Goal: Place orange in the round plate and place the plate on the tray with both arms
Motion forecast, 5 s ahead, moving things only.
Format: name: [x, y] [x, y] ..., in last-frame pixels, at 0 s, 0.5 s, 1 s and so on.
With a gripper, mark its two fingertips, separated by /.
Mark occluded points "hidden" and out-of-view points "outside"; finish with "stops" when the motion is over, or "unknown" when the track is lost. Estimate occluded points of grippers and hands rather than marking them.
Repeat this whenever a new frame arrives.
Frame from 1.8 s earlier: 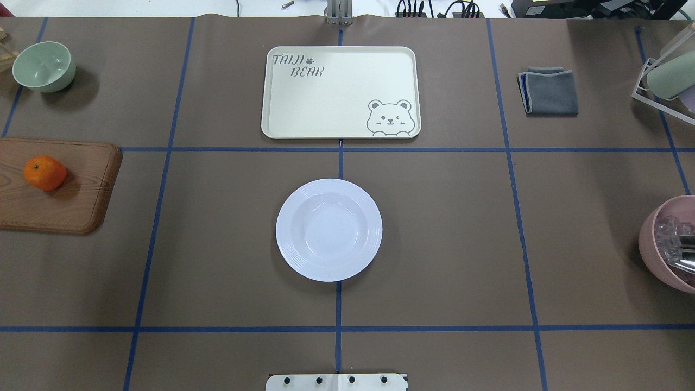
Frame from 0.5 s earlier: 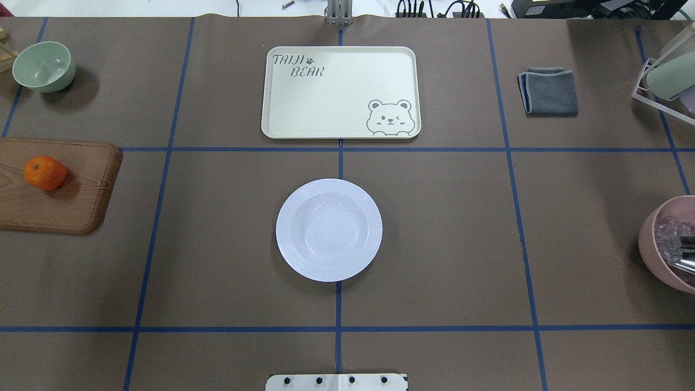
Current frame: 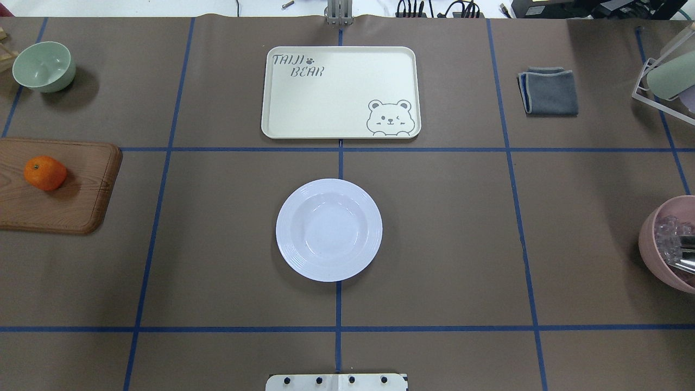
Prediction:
orange: [45, 173] [45, 173] [45, 173] [45, 173] [45, 173] [45, 173] [45, 173] [45, 173] [51, 171] [69, 156] [138, 144]
robot's left gripper: outside outside outside/[26, 155] [1, 162]/[42, 165] [14, 164]/[56, 168] [19, 164]/[60, 167] [19, 166]/[60, 169] [23, 165]/[62, 168] [29, 166]/[61, 168] [49, 150]/[81, 152] [112, 134]/[146, 131]
robot's right gripper: outside outside outside outside outside outside outside outside outside outside [693, 139]/outside

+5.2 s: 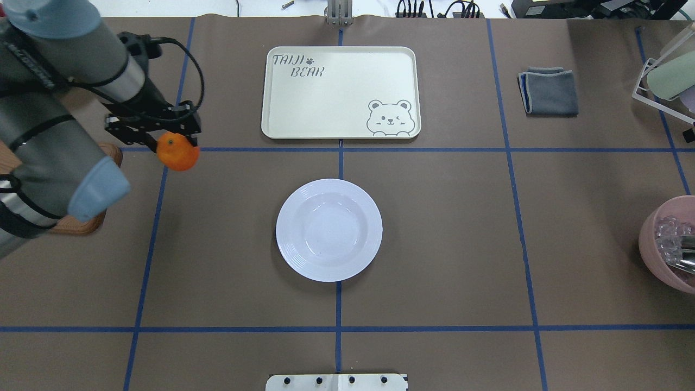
orange: [178, 151] [265, 168] [320, 196] [331, 211] [333, 219] [335, 227] [337, 235] stops
robot's left gripper: [154, 146]/[189, 141] [248, 165]/[283, 159] [303, 192]/[334, 188] [313, 207]/[344, 202] [316, 221]/[347, 217] [315, 228]/[346, 223] [307, 221]/[349, 214] [250, 189]/[295, 181] [193, 164]/[238, 159] [163, 143]/[209, 138] [156, 137]/[202, 132]
robot's right gripper: [687, 138]/outside [675, 135]/outside [670, 137]/outside [668, 139]/outside [667, 140]/outside [667, 141]/outside [652, 134]/[693, 127] [568, 130]/[608, 126] [460, 161]/[498, 163] [392, 192]/[427, 204] [384, 199]/[413, 214]

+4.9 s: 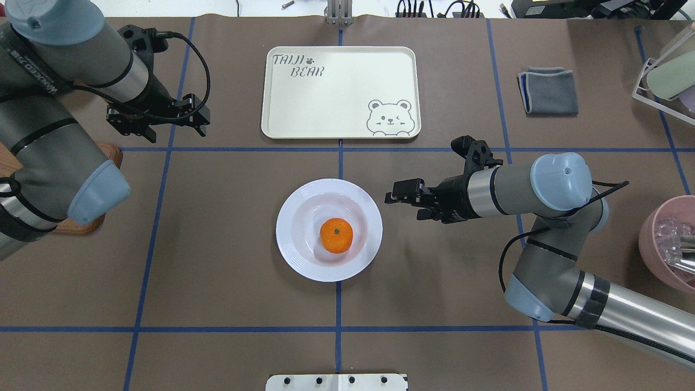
orange: [337, 235] [337, 235] [337, 235] [336, 235] [335, 235] [332, 235] [324, 233] [315, 228] stops
white round plate: [329, 230] [329, 230] [329, 230] [329, 230] [328, 230] [326, 230] [319, 230] stops
robot's right gripper: [386, 199]/[416, 214] [371, 197]/[397, 212] [367, 201]/[392, 215] [361, 210]/[385, 222] [358, 214]/[382, 226] [360, 219]/[374, 226] [360, 222]/[371, 227] [362, 226]/[364, 227] [356, 228]/[368, 233] [350, 229]/[368, 237] [346, 232]/[362, 239]

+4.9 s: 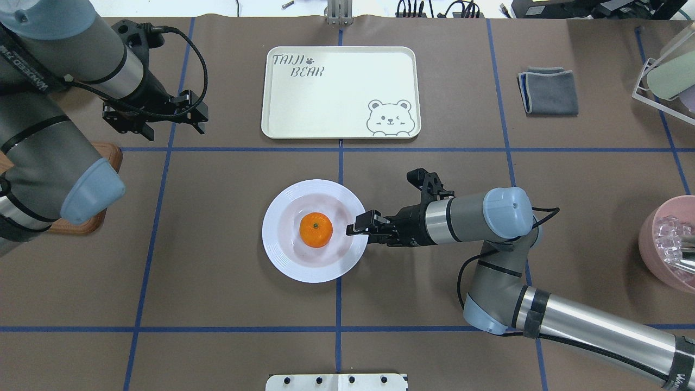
orange: [316, 229] [314, 229] [316, 226] [320, 220] [326, 188] [329, 142] [333, 106] [338, 71] [338, 70] [337, 74] [336, 77]
white round plate: [315, 231] [313, 230] [317, 227] [322, 221] [328, 190] [332, 145] [339, 111] [346, 76] [345, 78] [343, 83] [341, 88]
robot's left gripper: [154, 135]/[201, 129] [154, 135]/[201, 129] [155, 134]/[201, 129] [153, 134]/[200, 128] [152, 133]/[199, 127] [146, 129]/[194, 122] [126, 117]/[174, 110] [119, 115]/[169, 107] stops
robot's right gripper: [346, 231]/[362, 238] [348, 235]/[354, 238] [348, 234]/[351, 235] [359, 225]/[360, 226] [369, 208]/[369, 209] [365, 147]/[366, 149] [354, 100]/[354, 102] [362, 89]/[362, 91] [358, 103]/[358, 105] [355, 105]/[356, 109] [352, 92]/[356, 120]

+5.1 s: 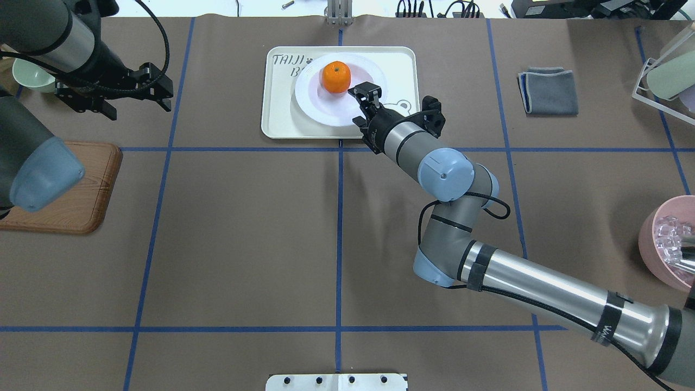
robot's left gripper: [117, 114]/[167, 107] [115, 114]/[165, 107] [109, 110]/[159, 107] [82, 98]/[132, 101] [30, 85]/[80, 96] outside/[32, 91] outside outside outside outside outside
robot's right gripper: [353, 94]/[358, 124] [365, 124]/[375, 158] [407, 145]/[431, 166] [468, 107]/[500, 116] [546, 93]/[581, 89] [627, 101]/[663, 86] [673, 106]/outside outside outside stops

